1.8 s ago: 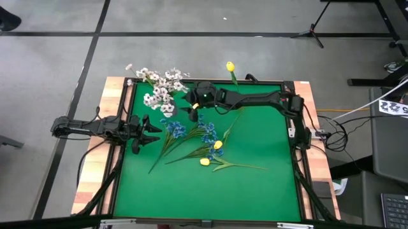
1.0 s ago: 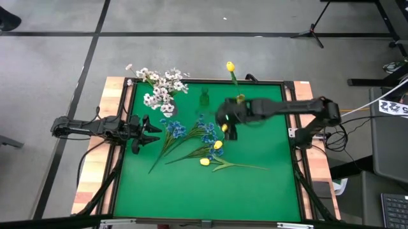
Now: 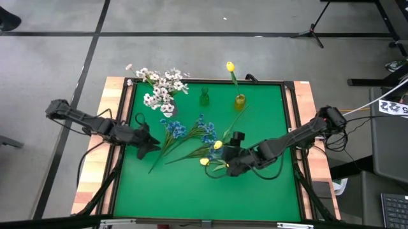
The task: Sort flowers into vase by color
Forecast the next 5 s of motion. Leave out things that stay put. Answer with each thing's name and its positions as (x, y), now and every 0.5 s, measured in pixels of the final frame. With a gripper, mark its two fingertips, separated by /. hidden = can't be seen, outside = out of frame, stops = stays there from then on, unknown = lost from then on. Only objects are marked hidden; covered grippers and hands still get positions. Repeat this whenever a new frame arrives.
blue flower bunch: (170, 139) (170, 139) (170, 139) (175, 141) (181, 143) (192, 137) (190, 129) (194, 124) (196, 126) (200, 130) (201, 126)
blue flower bunch: (194, 134) (194, 134) (194, 134) (197, 135) (201, 137) (204, 141) stops
robot's left gripper: (160, 144)/(160, 149) (155, 148)/(158, 153) (158, 150)/(161, 156) (159, 149)/(161, 153) (164, 155)/(165, 155) (176, 146)/(176, 146) (186, 137)/(186, 138) (192, 132)/(192, 132) (199, 127)/(199, 128) stops
robot's right gripper: (221, 157)/(223, 145) (225, 156)/(227, 145) (225, 156)/(227, 145) (225, 155)/(227, 144) (224, 154)/(227, 143) (227, 154)/(233, 143) (223, 147)/(231, 137) (199, 143)/(206, 131) (195, 137)/(202, 124) (193, 131)/(200, 119) (195, 127)/(197, 123)

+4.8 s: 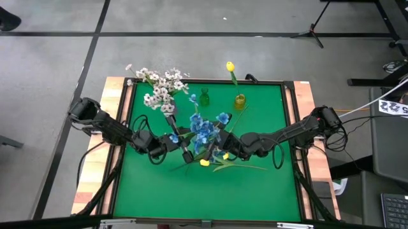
blue flower bunch: (201, 130) (202, 121) (203, 111) (205, 86) (210, 72) (210, 72) (209, 71) (209, 71) (209, 71) (206, 74) (204, 78)
robot's left gripper: (200, 128)/(201, 128) (201, 128)/(201, 129) (187, 119)/(191, 123) (173, 138)/(176, 143) (164, 140)/(164, 142) (165, 140)/(165, 141) (166, 140)/(166, 142) (167, 145)/(166, 146) stops
robot's right gripper: (193, 130)/(199, 120) (196, 125)/(197, 124) (200, 117)/(201, 116) (197, 92)/(197, 91) (205, 78)/(205, 78) (203, 78)/(203, 78) (202, 76)/(203, 76) (205, 77)/(206, 76) (204, 78)/(204, 77) (202, 82)/(203, 81) (200, 85)/(204, 81)

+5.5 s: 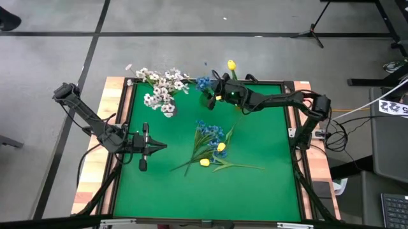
blue flower bunch: (201, 142) (201, 142) (201, 142) (201, 142) (201, 142) (201, 142) (202, 141) (205, 142) (209, 142) (211, 135) (213, 119)
yellow tulip: (230, 132) (230, 132) (230, 132) (230, 132) (230, 132) (230, 132) (230, 132) (231, 134) (233, 139) stops
robot's left gripper: (167, 146)/(167, 146) (167, 146)/(167, 146) (173, 147)/(173, 147) (183, 156)/(183, 156) (187, 150)/(188, 155) (191, 145)/(193, 152) (193, 148)/(196, 155) (193, 148)/(195, 153) (194, 151)/(194, 151) (196, 141)/(196, 142) (194, 129)/(194, 129)
robot's right gripper: (201, 89)/(206, 81) (214, 95)/(218, 87) (226, 108)/(230, 98) (228, 115)/(232, 105) (230, 117)/(233, 107) (230, 117)/(233, 107) (230, 117)/(233, 108) (229, 117)/(233, 108) (229, 118)/(232, 108) (231, 119)/(236, 109) (234, 127)/(241, 117)

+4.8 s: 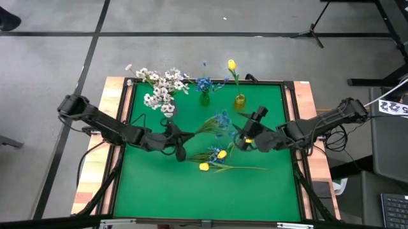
blue flower bunch: (212, 127) (213, 110) (212, 108) (208, 109) (210, 108) (211, 106) (212, 105) (212, 105) (207, 106) (202, 110) (207, 106)
robot's left gripper: (194, 134)/(194, 134) (191, 121)/(191, 121) (191, 121)/(191, 121) (188, 120)/(188, 120) (191, 117)/(191, 117) (192, 116)/(192, 116) (192, 115)/(192, 115) (192, 114)/(192, 114) (192, 112)/(192, 113) (193, 114)/(196, 120) (188, 123)/(194, 132)
robot's right gripper: (233, 124)/(238, 114) (238, 141)/(246, 132) (217, 142)/(225, 133) (198, 129)/(204, 118) (197, 125)/(202, 113) (193, 119)/(197, 108) (191, 114)/(196, 103) (187, 112)/(191, 104) (190, 107)/(190, 106) (190, 108)/(190, 107) (195, 102)/(195, 101)

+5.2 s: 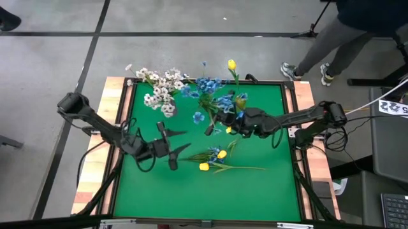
blue flower bunch: (209, 104) (209, 113) (211, 115) (211, 104) (211, 95) (213, 93) (213, 103) (210, 101) (208, 92) (208, 89) (208, 88)
robot's left gripper: (187, 133)/(190, 143) (175, 147)/(172, 158) (166, 150)/(162, 161) (166, 150)/(162, 161) (166, 151)/(162, 161) (166, 150)/(163, 160) (165, 150)/(162, 160) (166, 146)/(163, 156) stops
robot's right gripper: (199, 100)/(200, 99) (203, 107)/(203, 106) (206, 121)/(207, 120) (203, 104)/(203, 103) (205, 91)/(205, 90) (206, 87)/(207, 86) (204, 98)/(205, 97) (201, 99)/(201, 98) (197, 90)/(198, 89) (199, 86)/(199, 86) (202, 82)/(203, 81)

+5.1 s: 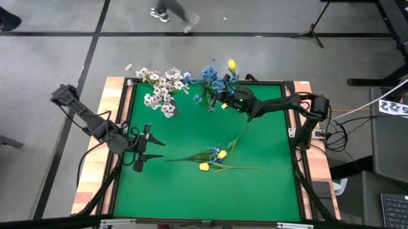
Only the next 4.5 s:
robot's left gripper: (165, 146)/(163, 156) (165, 145)/(163, 155) (165, 145)/(163, 155) (165, 144)/(163, 154) (165, 144)/(163, 154) (165, 144)/(163, 154) (165, 144)/(163, 154) (172, 155)/(171, 164) (183, 162)/(181, 171) (186, 153)/(186, 162)
robot's right gripper: (202, 84)/(202, 83) (203, 84)/(203, 83) (202, 85)/(203, 85) (202, 87)/(203, 85) (200, 91)/(203, 86) (204, 95)/(207, 87) (211, 107)/(213, 98) (223, 121)/(224, 112) (225, 132)/(226, 122) (227, 139)/(227, 129)

